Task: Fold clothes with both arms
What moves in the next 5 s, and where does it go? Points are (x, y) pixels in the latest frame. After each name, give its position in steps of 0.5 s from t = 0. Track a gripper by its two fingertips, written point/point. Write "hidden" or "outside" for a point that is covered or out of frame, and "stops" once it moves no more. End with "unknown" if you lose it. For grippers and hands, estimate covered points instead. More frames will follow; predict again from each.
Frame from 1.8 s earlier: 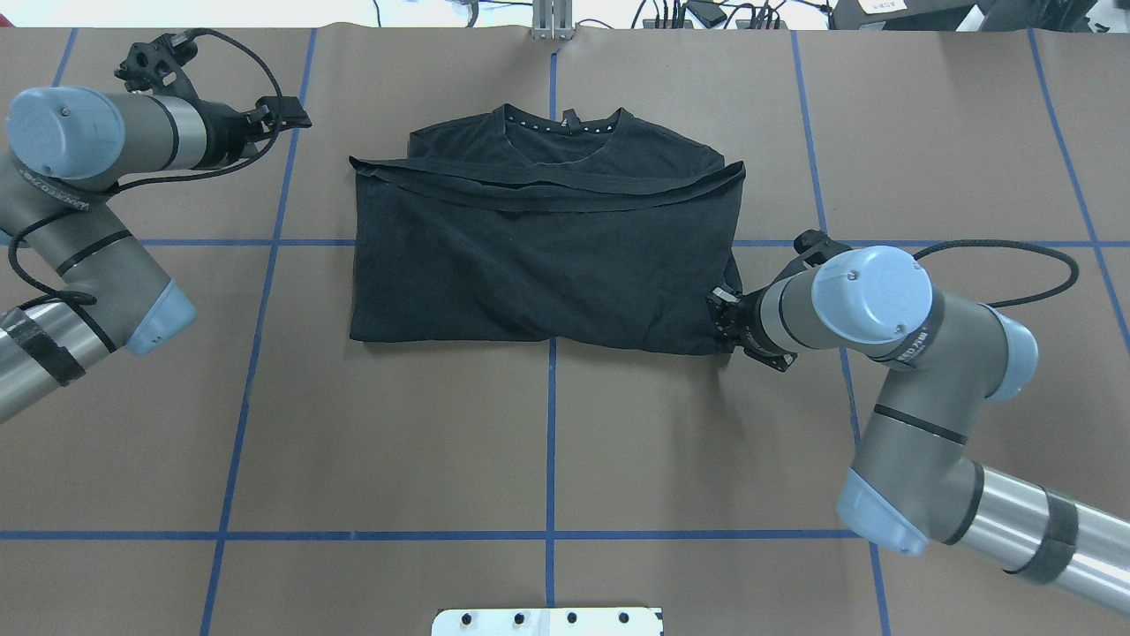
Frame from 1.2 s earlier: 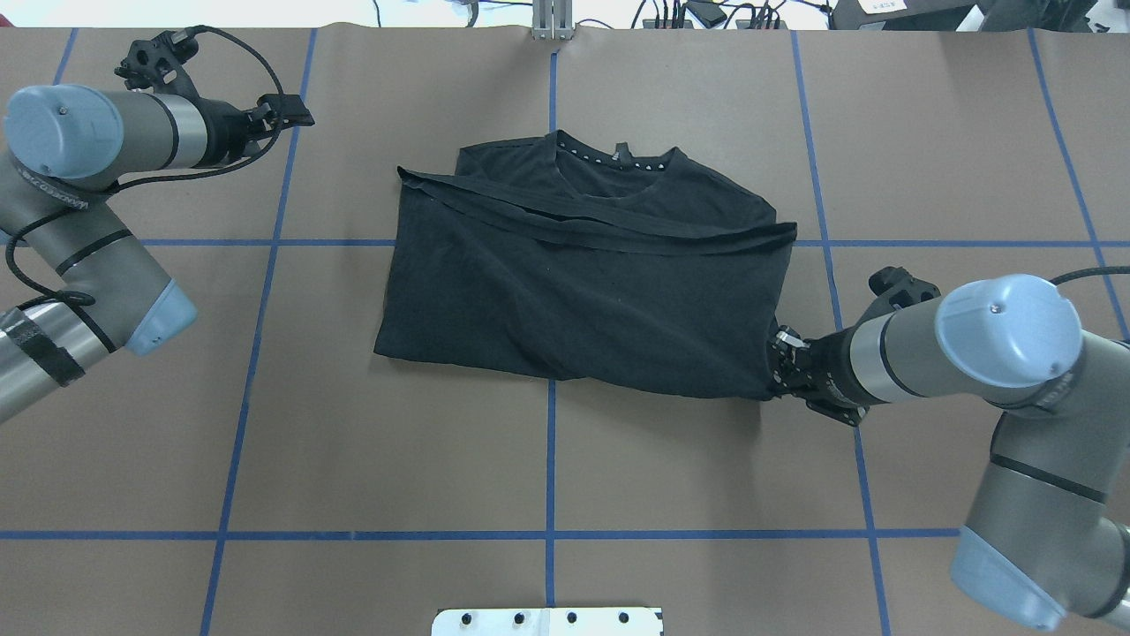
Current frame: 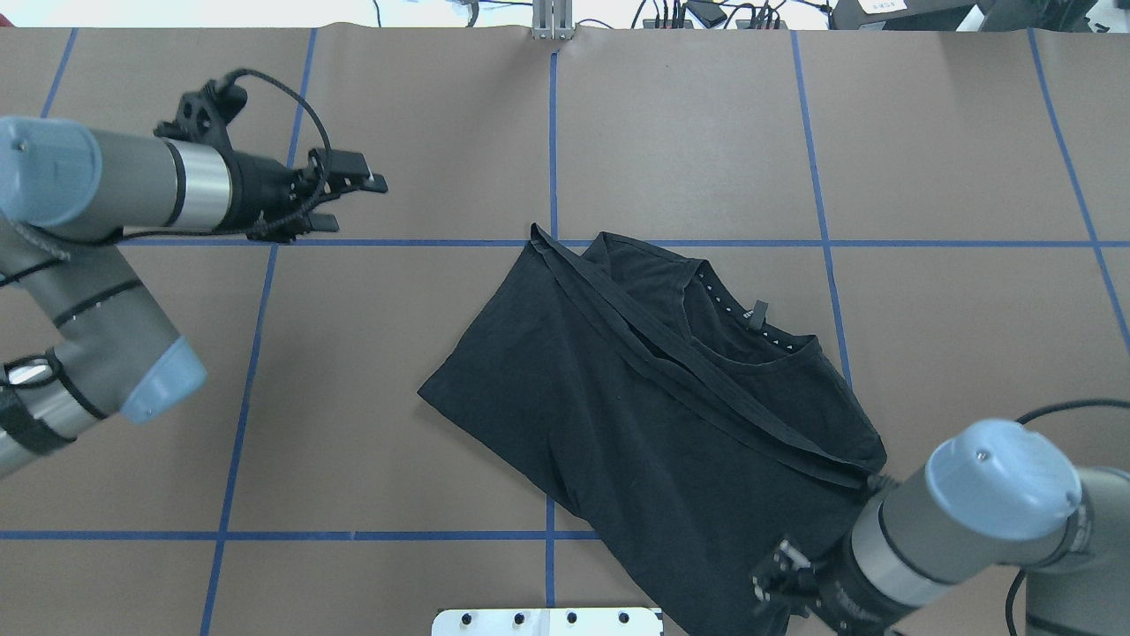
black T-shirt: (666, 424) (666, 424) (666, 424) (666, 424) (667, 422) (669, 421) (631, 386) (593, 333) (578, 308) stops
robot's left gripper: (338, 219)/(382, 184) (393, 338)/(442, 304) (413, 409)/(463, 381) (425, 411)/(467, 389) (428, 400)/(458, 384) (437, 381)/(440, 379) (413, 284)/(414, 284) (460, 149)/(461, 148) (482, 108)/(499, 99) (438, 133)/(488, 108) (381, 166)/(430, 141)
robot's right gripper: (761, 621)/outside (768, 429)/(825, 492) (779, 339)/(831, 399) (783, 331)/(834, 390) (786, 331)/(836, 390) (790, 326)/(839, 385) (793, 318)/(842, 378) (797, 306)/(846, 367) (781, 294)/(828, 355) (699, 328)/(750, 383) (640, 401)/(687, 418)

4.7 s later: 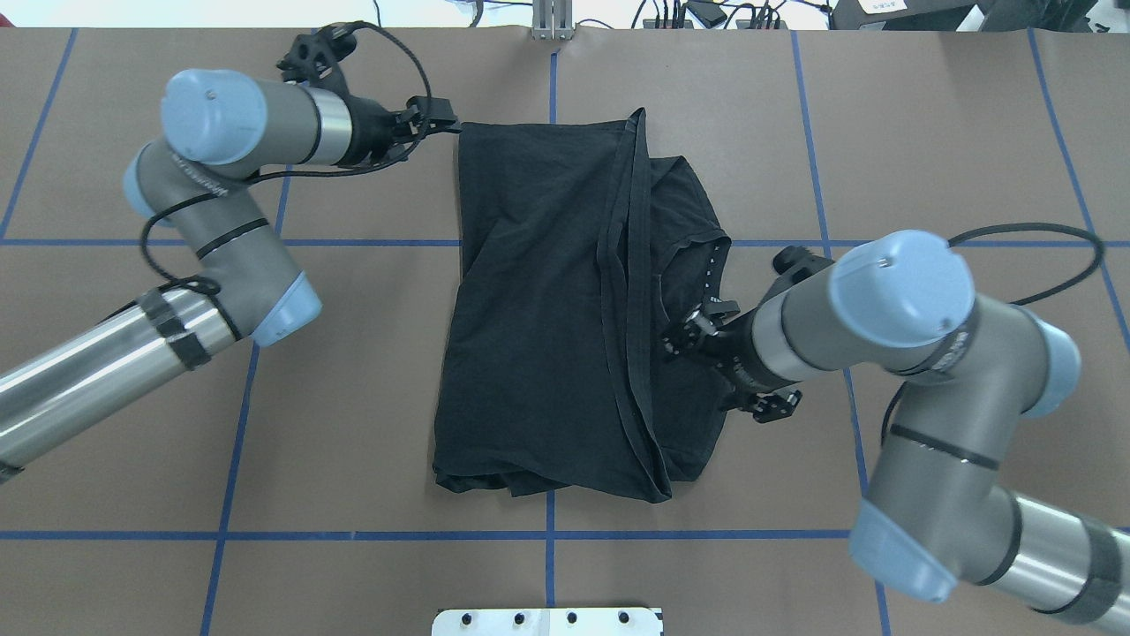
black T-shirt: (576, 311) (576, 311) (576, 311) (576, 311) (576, 311) (578, 314) (585, 321) (588, 327) stops
robot's left gripper: (411, 151)/(460, 125) (371, 171)/(420, 146) (363, 176)/(412, 151) (358, 183)/(407, 158) stops
robot's right gripper: (672, 355)/(724, 401) (637, 424)/(683, 428) (643, 452)/(679, 441) (630, 454)/(662, 440) (636, 456)/(660, 445) (654, 440)/(655, 440) (693, 469)/(694, 469) (692, 484)/(707, 482) (661, 466)/(730, 455) (649, 429)/(698, 417) (661, 419)/(687, 410)

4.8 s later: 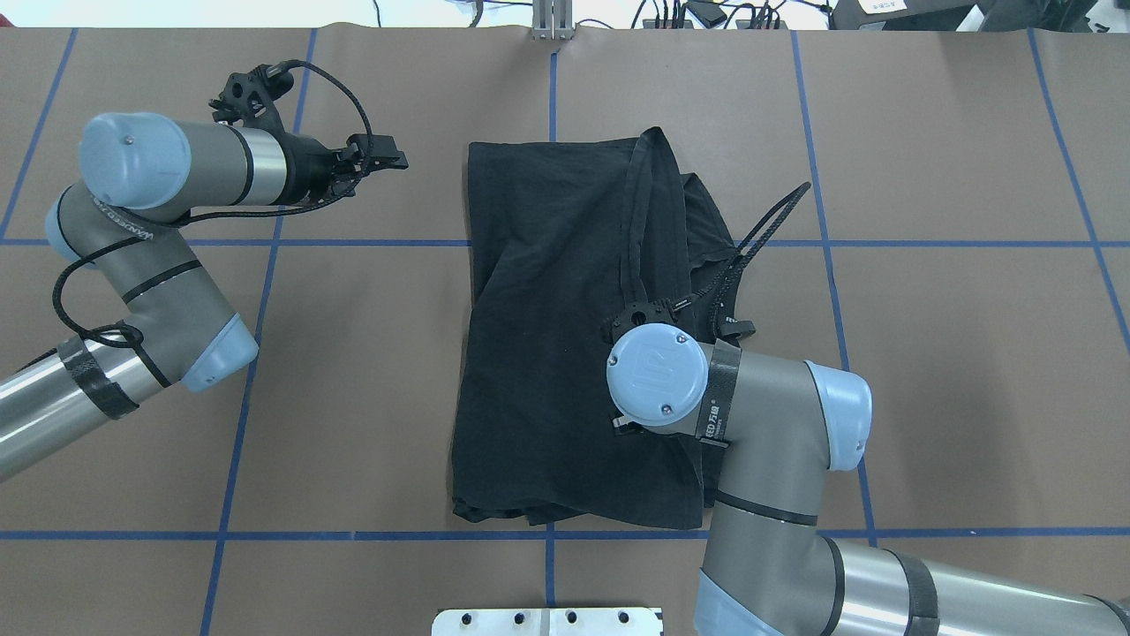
robot's right gripper: (660, 420)/(686, 412) (658, 415)/(685, 405) (653, 412)/(680, 402) (666, 399)/(667, 399) (695, 401)/(695, 401) (711, 419)/(711, 419) (685, 402)/(742, 394) (663, 324)/(729, 315) (650, 303)/(712, 293) (683, 297)/(745, 283) (766, 290)/(829, 270)

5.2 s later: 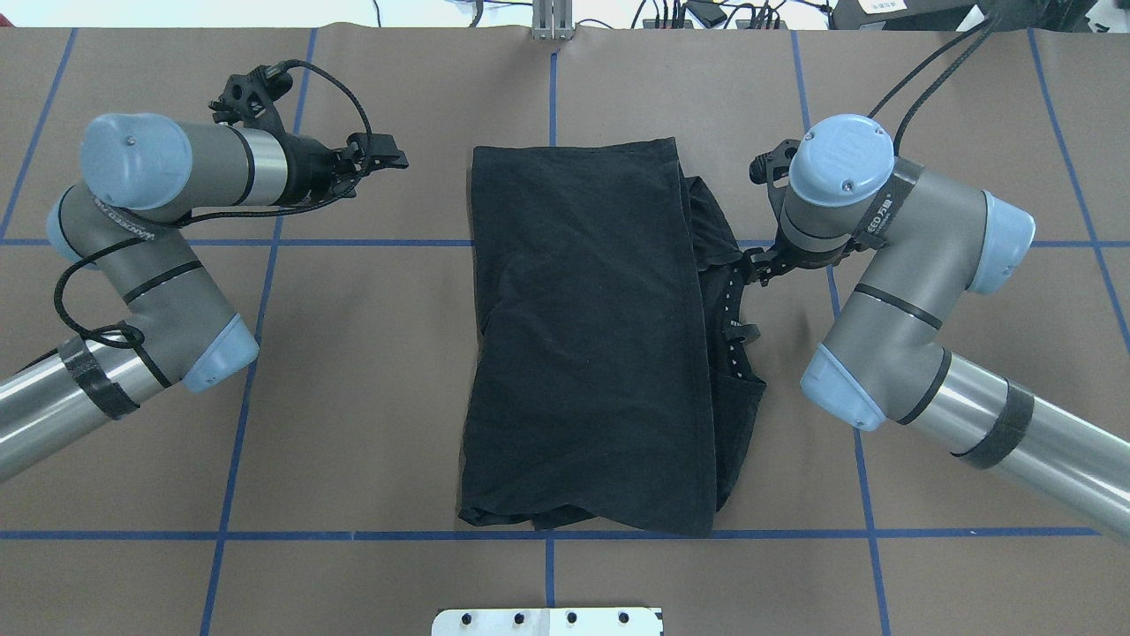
robot's left gripper: (356, 189)/(404, 162) (359, 184)/(407, 157) (362, 179)/(409, 151) (383, 172)/(432, 144) (397, 176)/(446, 148) (388, 180)/(437, 152) (386, 182)/(434, 154) (382, 184)/(431, 156) (382, 185)/(430, 157) (374, 188)/(422, 161) (389, 222)/(434, 189)
robot's right gripper: (764, 281)/(829, 262) (740, 272)/(808, 284) (716, 305)/(763, 358) (713, 389)/(748, 452) (710, 460)/(750, 519) (703, 468)/(741, 522) (701, 466)/(740, 516) (695, 461)/(733, 507) (701, 466)/(729, 501) (712, 473)/(714, 475) (712, 468)/(714, 471)

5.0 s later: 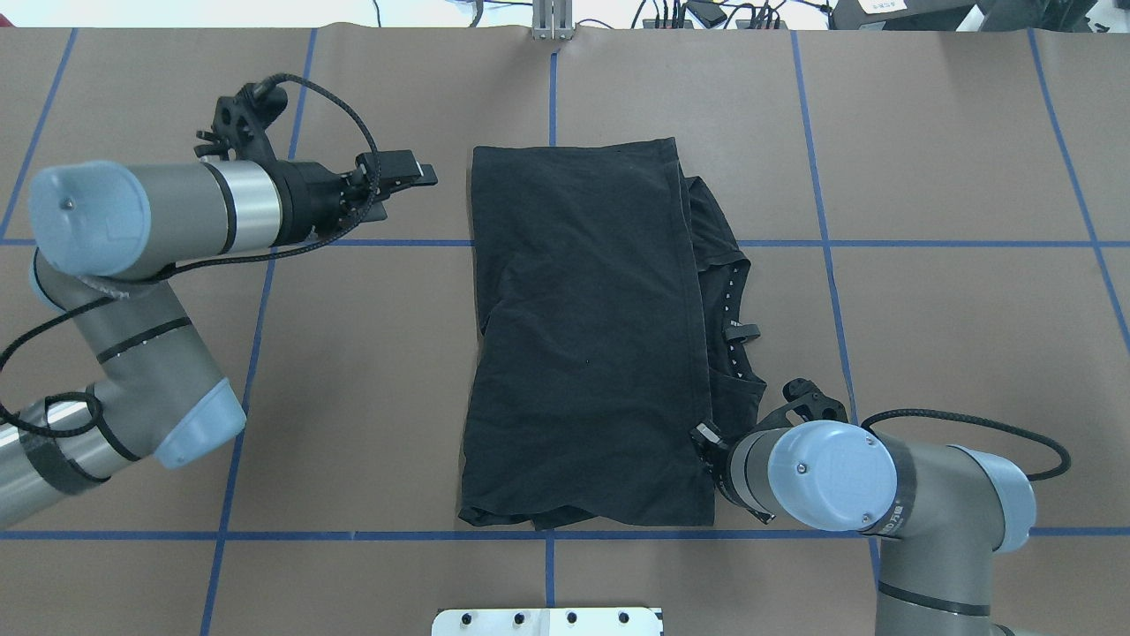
black T-shirt: (602, 339) (602, 339) (602, 339) (602, 339) (602, 339) (602, 339) (602, 339) (602, 339) (602, 339) (607, 354) (606, 293)
robot's left gripper: (386, 213)/(432, 181) (390, 364)/(428, 322) (425, 527)/(469, 490) (441, 531)/(482, 495) (449, 510)/(488, 477) (464, 506)/(502, 474) (474, 498)/(498, 477) (485, 488)/(489, 485) (486, 490)/(489, 488) (493, 494)/(496, 491) (497, 336)/(500, 333)
robot's right gripper: (712, 468)/(714, 471) (712, 469)/(714, 471) (708, 474)/(710, 476) (708, 475)/(710, 477) (708, 474)/(710, 476) (708, 473)/(710, 476) (706, 473)/(708, 476) (706, 473)/(708, 476) (709, 469)/(711, 472) (740, 462)/(742, 465) (730, 322)/(731, 324)

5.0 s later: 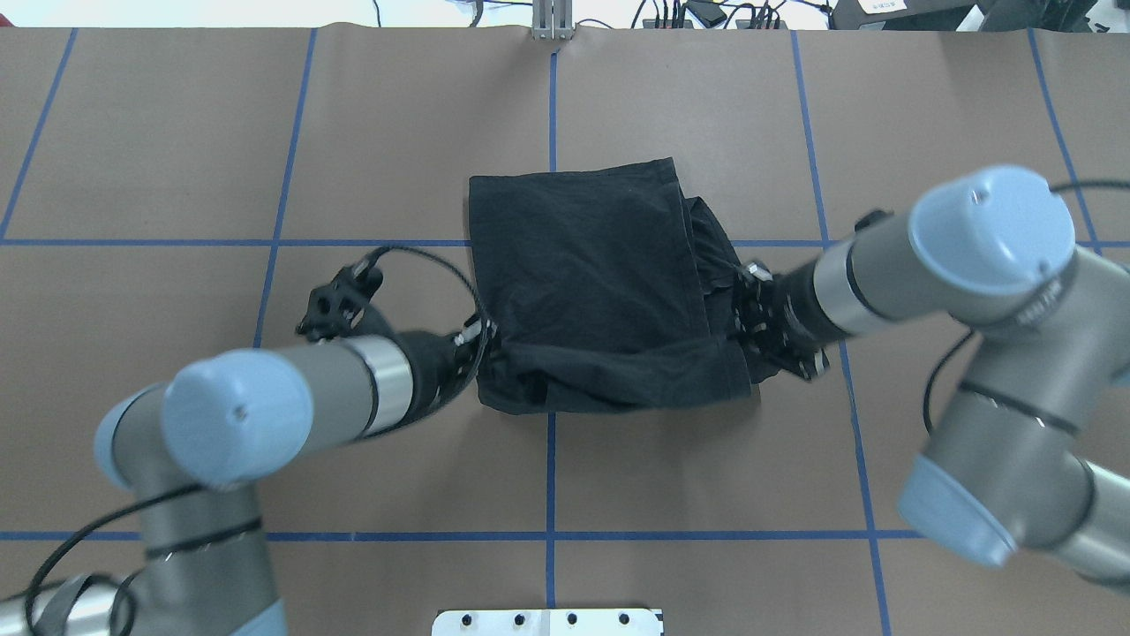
black T-shirt: (606, 295) (610, 269) (599, 248) (593, 238) stops
robot's left gripper: (496, 352)/(499, 349) (486, 222)/(488, 219) (456, 149)/(469, 139) (429, 121)/(474, 87) (352, 134)/(409, 119) (162, 160)/(221, 181) outside/(8, 204) outside outside outside outside
robot's right gripper: (734, 339)/(736, 341) (700, 201)/(702, 203) (683, 133)/(696, 145) (674, 93)/(719, 130) (754, 111)/(807, 142) (950, 150)/(1014, 160) (1116, 186)/outside outside outside outside outside

